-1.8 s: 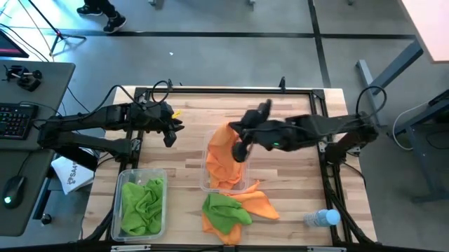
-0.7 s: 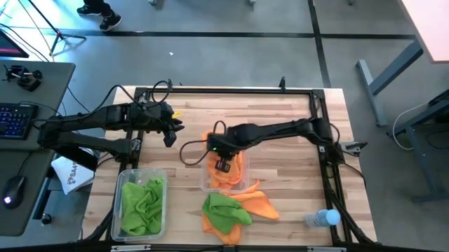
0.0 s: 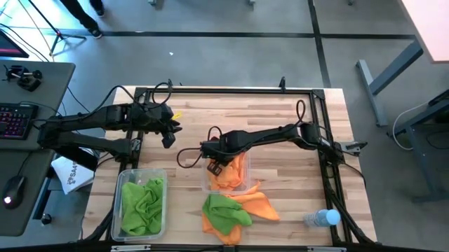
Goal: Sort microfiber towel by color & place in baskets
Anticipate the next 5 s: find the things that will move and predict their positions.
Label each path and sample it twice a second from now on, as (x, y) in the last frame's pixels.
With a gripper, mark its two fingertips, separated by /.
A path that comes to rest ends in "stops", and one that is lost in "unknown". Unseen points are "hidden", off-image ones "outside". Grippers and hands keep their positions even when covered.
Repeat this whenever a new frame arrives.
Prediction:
green microfiber towel: (224, 212) (224, 213) (224, 213) (224, 213) (224, 213) (224, 213) (225, 213) (225, 213) (226, 213) (223, 214) (205, 201)
robot's left gripper: (180, 125)/(182, 128) (179, 125)/(181, 128) (179, 125)/(181, 129) (179, 125)/(181, 129) (191, 142)/(192, 146) (209, 176)/(209, 181) (214, 199)/(213, 204) (217, 206)/(216, 212) (216, 204)/(216, 207) (213, 210)/(213, 210) (203, 202)/(203, 202)
robot's right gripper: (223, 161)/(223, 161) (226, 164)/(226, 164) (219, 161)/(220, 159) (223, 153)/(226, 145) (241, 151)/(243, 145) (270, 156)/(273, 151) (274, 160)/(276, 155) stops

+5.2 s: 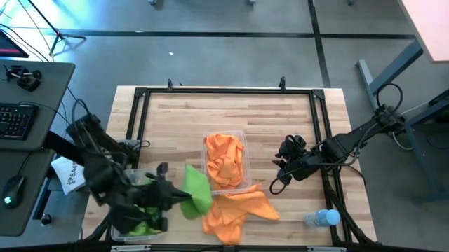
green microfiber towel: (194, 192) (167, 202) (145, 209) (140, 209) stops
robot's left gripper: (192, 196)/(192, 196) (160, 192)/(160, 192) (126, 200)/(126, 200) (121, 196)/(121, 196) (145, 197)/(145, 197) (149, 204)/(149, 204) (151, 205)/(151, 206) (142, 208)/(143, 213) (153, 198)/(154, 201) (168, 187)/(168, 188) (175, 182)/(175, 183)
robot's right gripper: (273, 161)/(275, 156) (273, 161)/(275, 156) (272, 159)/(275, 154) (272, 155)/(274, 150) (271, 154)/(274, 149) (270, 153)/(273, 148) (270, 152)/(272, 147) (270, 155)/(273, 150) (271, 160)/(273, 155) (270, 177)/(273, 172) (262, 196)/(263, 189)

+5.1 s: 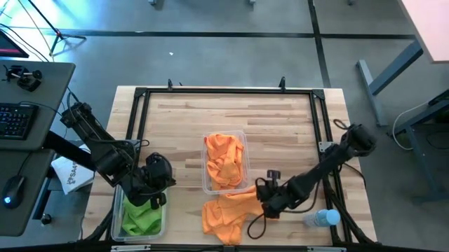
orange microfiber towel: (254, 203) (253, 204) (260, 195) (265, 175) (262, 153) (236, 143) (220, 151) (223, 162) (225, 165) stops
robot's left gripper: (175, 182)/(176, 183) (176, 183)/(176, 184) (177, 182)/(177, 183) (179, 176)/(180, 177) (186, 166)/(186, 167) (185, 165)/(185, 165) (177, 163)/(177, 163) stops
robot's right gripper: (262, 197)/(262, 190) (259, 196)/(259, 195) (274, 183)/(274, 183) (287, 152)/(287, 152) (283, 136)/(283, 136) (251, 123)/(251, 123) (223, 129)/(223, 129) (236, 143)/(236, 143) (221, 159)/(221, 159) (222, 165)/(222, 165) (220, 169)/(220, 168)

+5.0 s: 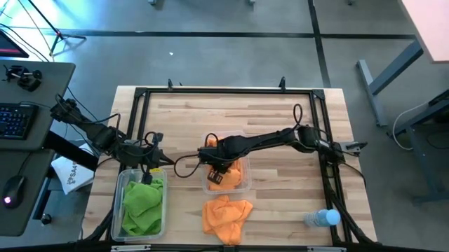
robot's left gripper: (175, 164)/(175, 164) (175, 164)/(175, 164) (180, 169)/(180, 169) (196, 179)/(196, 179) (200, 177)/(200, 177) (199, 176)/(199, 176) (203, 175)/(203, 175) (189, 160)/(189, 160) (182, 158)/(182, 158) (181, 158)/(181, 158) (177, 151)/(177, 151)
robot's right gripper: (220, 169)/(220, 168) (219, 163)/(222, 157) (241, 156)/(242, 155) (266, 170)/(266, 170) (254, 202)/(254, 202) (244, 213)/(244, 211) (238, 220)/(237, 212) (232, 221)/(232, 212) (232, 221)/(233, 215) (236, 217)/(236, 217) (235, 209)/(235, 209)

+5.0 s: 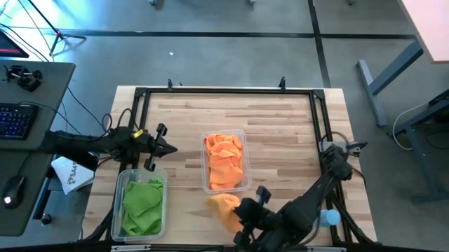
orange microfiber towel: (227, 211) (222, 180) (217, 160) (218, 161) (221, 161) (223, 162) stops
robot's left gripper: (177, 151)/(177, 151) (172, 147)/(172, 147) (174, 150)/(174, 150) (178, 138)/(178, 138) stops
robot's right gripper: (235, 209)/(235, 209) (235, 173)/(235, 173) (231, 149)/(231, 149) (228, 139)/(228, 139) (217, 151)/(217, 151) (222, 160)/(222, 160) (218, 167)/(218, 167) (220, 164)/(222, 158) (237, 152)/(237, 147) (256, 154)/(256, 154) (268, 151)/(268, 151)

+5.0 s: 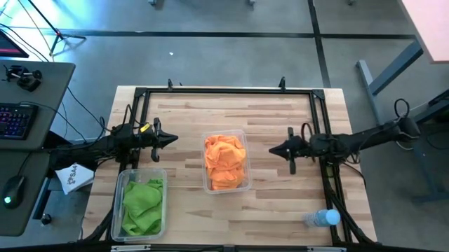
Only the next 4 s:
robot's right gripper: (268, 151)/(268, 151) (279, 146)/(279, 146) stops

